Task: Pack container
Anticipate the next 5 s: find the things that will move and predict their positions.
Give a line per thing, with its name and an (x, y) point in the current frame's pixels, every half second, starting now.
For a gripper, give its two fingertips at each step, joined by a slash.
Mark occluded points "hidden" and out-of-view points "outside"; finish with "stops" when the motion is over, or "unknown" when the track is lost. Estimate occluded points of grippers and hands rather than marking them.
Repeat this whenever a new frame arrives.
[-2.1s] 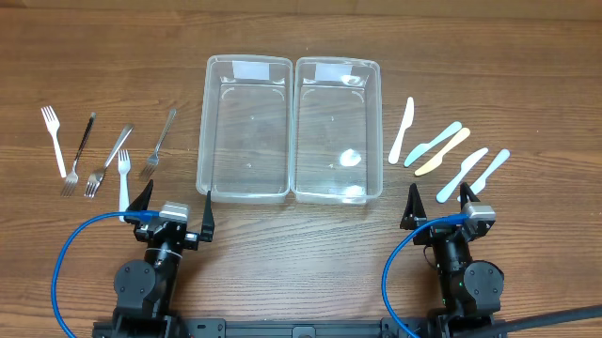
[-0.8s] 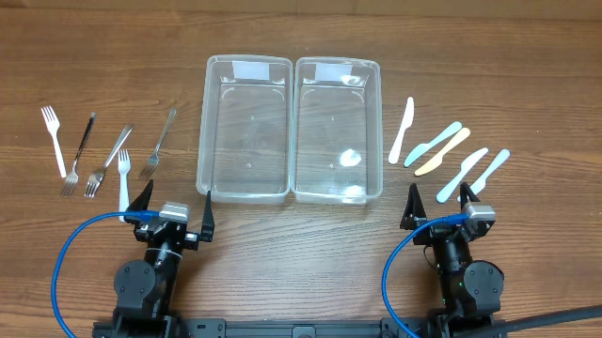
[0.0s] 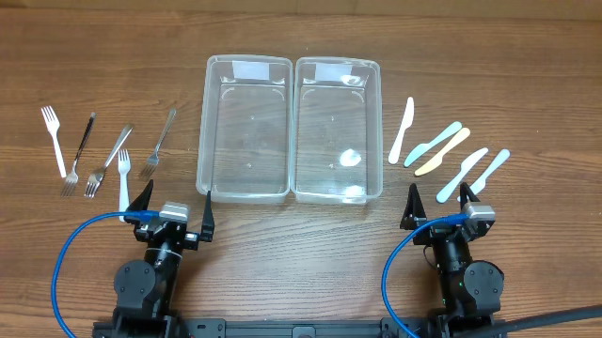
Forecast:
robot's left gripper: (155, 182)/(207, 193) (153, 187)/(205, 195) (133, 172)/(190, 176) (148, 168)/(202, 174) (149, 167)/(203, 173) stops
robot's right gripper: (413, 187)/(461, 186) (413, 190)/(456, 192) (490, 147)/(533, 178) (507, 152)/(534, 190) (509, 148)/(540, 182) (491, 148)/(525, 177) (497, 150)/(531, 178) (490, 156)/(524, 183) (489, 160)/(517, 183) (490, 163)/(505, 176) (494, 166)/(501, 172)

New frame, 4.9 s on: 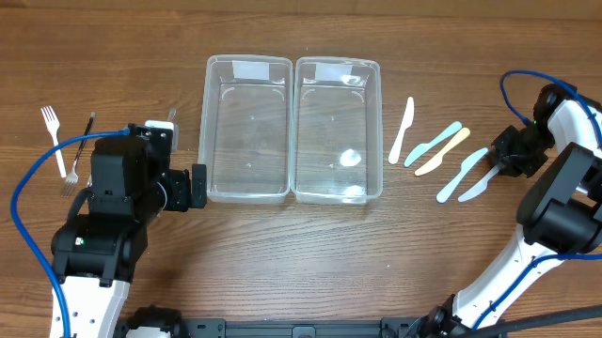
pale grey-blue plastic knife: (484, 177) (485, 176) (467, 172) (419, 165) (371, 157) (341, 152) stops
robot's right gripper: (494, 166)/(501, 172) (496, 165)/(500, 169) (498, 158)/(502, 162) (433, 83)/(439, 85) (344, 122)/(349, 122) (338, 126)/(357, 126) (490, 52)/(525, 83) (455, 150)/(482, 178) (442, 169)/(468, 196) (446, 175)/(464, 194) (448, 186)/(458, 196)

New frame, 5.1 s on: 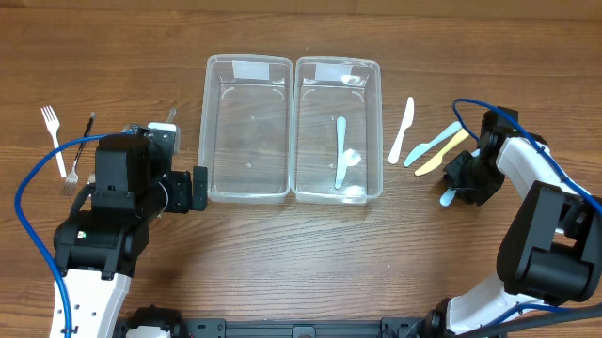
light blue plastic knife: (463, 176) (465, 179) (464, 177) (439, 93) (341, 115) (324, 131) stops
robot's right gripper: (449, 187)/(458, 196) (451, 189)/(456, 195) (452, 187)/(455, 191) (430, 108)/(435, 110) (342, 130)/(347, 130) (338, 144)/(355, 145) (427, 65)/(447, 77) (459, 117)/(481, 135) (450, 132)/(471, 148) (444, 142)/(464, 158) (446, 140)/(459, 151)

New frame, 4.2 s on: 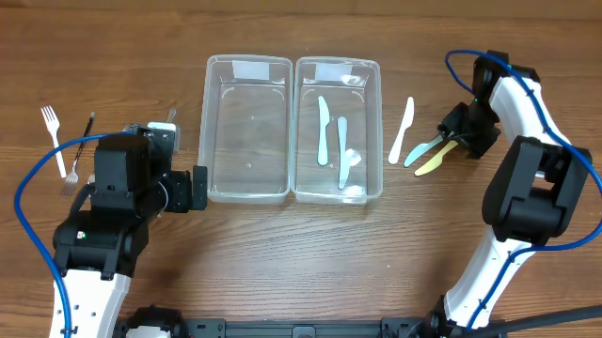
yellow plastic knife: (442, 152) (442, 152) (442, 152) (442, 152) (443, 153) (446, 149) (431, 144) (350, 142) (332, 161) stops
robot's right gripper: (446, 140)/(467, 156) (443, 143)/(464, 159) (447, 138)/(460, 148) (451, 136)/(460, 143) (453, 138)/(458, 142) (454, 138)/(459, 142) (461, 106)/(466, 110) (338, 114)/(345, 115) (325, 139)/(338, 139) (382, 55)/(416, 67) (457, 94)/(483, 118)

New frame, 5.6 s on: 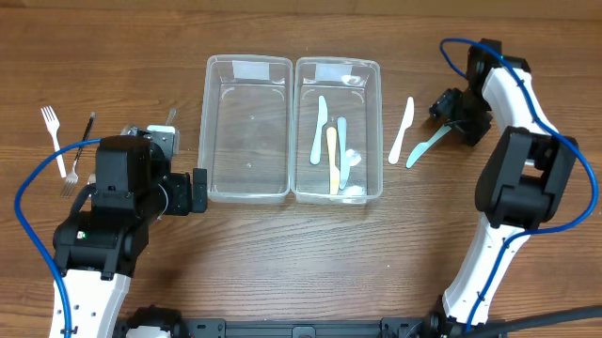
teal plastic knife: (431, 142) (431, 142) (431, 142) (416, 136) (390, 127) (365, 118) (336, 145) (323, 159) stops
robot's right gripper: (437, 121)/(462, 141) (436, 121)/(461, 141) (440, 126)/(458, 139) (448, 132)/(454, 136) (448, 133)/(453, 137) (413, 60)/(420, 62) (333, 127)/(339, 128) (326, 129)/(347, 130) (414, 65)/(438, 75) (412, 128)/(438, 142) (398, 146)/(423, 158)

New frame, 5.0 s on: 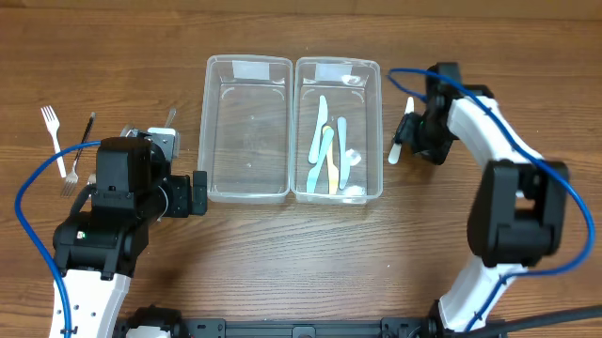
white plastic knife: (402, 131) (404, 131) (409, 133) (415, 128) (399, 54) (335, 128) stops
robot's left gripper: (150, 175)/(203, 179) (150, 175)/(203, 179) (150, 176)/(203, 180) (150, 176)/(203, 180) (150, 176)/(203, 180) (150, 176)/(203, 180) (150, 179)/(203, 183) (115, 165)/(176, 165) (112, 153)/(169, 150) (102, 139)/(160, 137) (111, 142)/(160, 144)
robot's right gripper: (398, 146)/(423, 158) (392, 151)/(417, 161) (401, 154)/(407, 157) (406, 154)/(412, 157) (385, 97)/(393, 98) (334, 144)/(340, 144) (327, 136)/(349, 134) (459, 64)/(492, 82) (498, 98)/(528, 121) (451, 185)/(483, 205) (437, 191)/(470, 209)

